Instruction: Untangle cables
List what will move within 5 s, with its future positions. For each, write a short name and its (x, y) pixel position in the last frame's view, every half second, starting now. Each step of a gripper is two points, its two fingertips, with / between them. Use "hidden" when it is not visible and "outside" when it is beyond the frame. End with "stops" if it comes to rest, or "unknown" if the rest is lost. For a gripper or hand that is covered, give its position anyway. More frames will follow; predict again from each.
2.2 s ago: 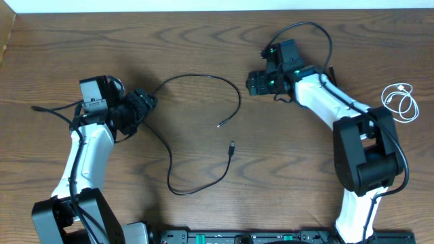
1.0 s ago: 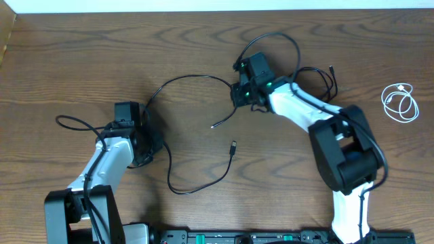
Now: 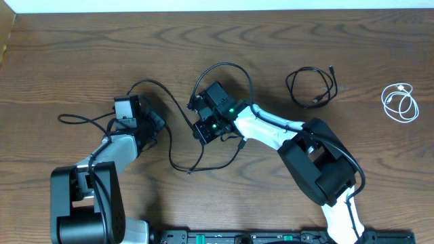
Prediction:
loose black USB cable: (177, 129) (178, 125) (178, 121) (178, 121) (180, 118) (177, 115) (176, 113) (175, 113) (174, 112) (173, 112) (178, 114)
robot's left gripper: (158, 120)/(161, 117) (153, 99)/(157, 94) stops
robot's right gripper: (195, 136)/(195, 136) (193, 140)/(201, 135) (222, 162)/(233, 158) (231, 157)/(240, 154) (225, 135)/(235, 134) (199, 117)/(217, 116) (196, 101)/(211, 99) (195, 95)/(219, 92) (199, 123)/(219, 122) (191, 112)/(205, 112) (197, 114)/(205, 113)

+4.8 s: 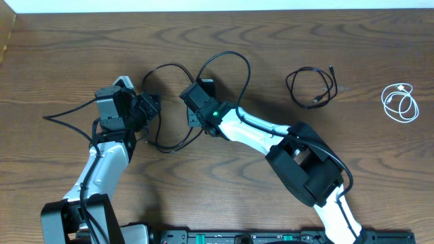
loose black USB cable: (173, 112) (184, 117) (189, 117) (192, 118) (190, 119) (190, 120) (189, 122) (188, 124) (186, 126) (186, 126) (182, 126)
robot's right gripper: (193, 112)/(204, 111) (212, 118)/(215, 117) (216, 114)/(225, 112) (219, 114)/(219, 114) (211, 106)/(212, 106) (216, 123)/(228, 116) (208, 132)/(220, 127) (218, 132)/(218, 132) (220, 125)/(220, 125) (218, 124)/(218, 124) (212, 123)/(213, 123)

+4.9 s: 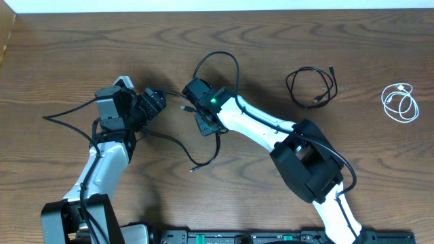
robot's right gripper: (213, 123)/(213, 123) (203, 126)/(221, 119) (211, 125)/(218, 122) (214, 124)/(214, 124) (210, 101)/(213, 99) (213, 126)/(238, 114) (218, 138)/(224, 137) (219, 138)/(227, 138) (217, 137)/(226, 136) stops

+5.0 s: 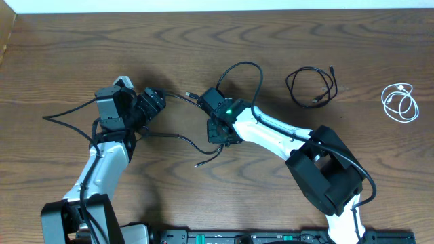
coiled black USB cable: (313, 87) (313, 87) (313, 87) (313, 87) (313, 87) (311, 87) (309, 88) (296, 90) (249, 96) (241, 98) (243, 99)
robot's left gripper: (147, 102)/(163, 90) (147, 102)/(163, 90) (147, 102)/(163, 90) (147, 102)/(163, 90) (147, 102)/(163, 90) (147, 102)/(163, 90) (147, 102)/(163, 90) (147, 102)/(163, 90) (149, 101)/(162, 91) (162, 96)/(165, 94) (184, 98)/(188, 96)
robot's right gripper: (218, 136)/(223, 136) (220, 136)/(221, 136) (209, 135)/(227, 134) (215, 135)/(223, 135) (208, 136)/(225, 133) (235, 94)/(249, 93) (276, 86)/(292, 88) (271, 94)/(271, 94) (226, 98)/(226, 98) (227, 95)/(233, 95) (242, 97)/(254, 99)

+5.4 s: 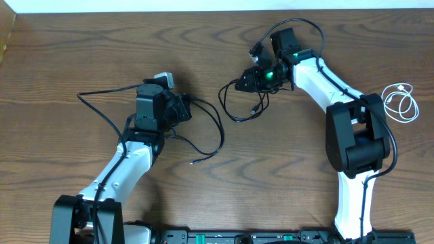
coiled black USB cable: (244, 100) (244, 100) (243, 100) (243, 97) (246, 96) (248, 96) (244, 96) (252, 96) (229, 68) (246, 69) (276, 132)
robot's left gripper: (185, 96)/(189, 95) (167, 96)/(171, 95) (165, 96)/(169, 95) (165, 96)/(169, 95) (165, 96)/(169, 95) (165, 96)/(169, 95) (165, 96)/(169, 95) (165, 96)/(169, 94) (165, 96)/(169, 94) (164, 96)/(170, 94) (192, 92)/(207, 94)
robot's right gripper: (236, 87)/(246, 88) (213, 96)/(223, 93) (212, 94)/(223, 90) (214, 97)/(215, 96) (219, 98)/(221, 98) (222, 102)/(226, 101) (224, 101)/(226, 101) (228, 99)/(228, 99) (231, 55)/(231, 55) (254, 28)/(254, 28) (258, 43)/(258, 43)

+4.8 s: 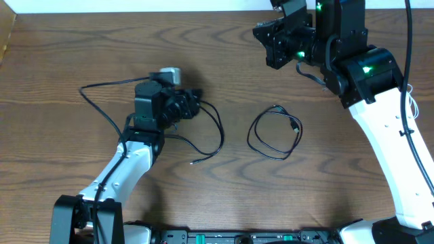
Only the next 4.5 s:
loose black USB cable: (186, 123) (186, 123) (186, 123) (186, 123) (186, 123) (186, 123) (186, 123) (186, 123) (185, 124) (176, 127)
coiled black USB cable: (276, 132) (276, 132) (276, 132) (276, 132) (276, 132) (276, 131) (274, 124) (260, 110) (234, 105) (221, 108)
robot's right gripper: (254, 32)/(254, 32) (277, 77)/(289, 73) (291, 111)/(301, 108) (299, 118)/(309, 115) (299, 122)/(309, 120) (292, 123)/(302, 121) (297, 117)/(298, 117) (283, 105)/(283, 105) (252, 104)/(252, 104) (235, 107)/(235, 107)

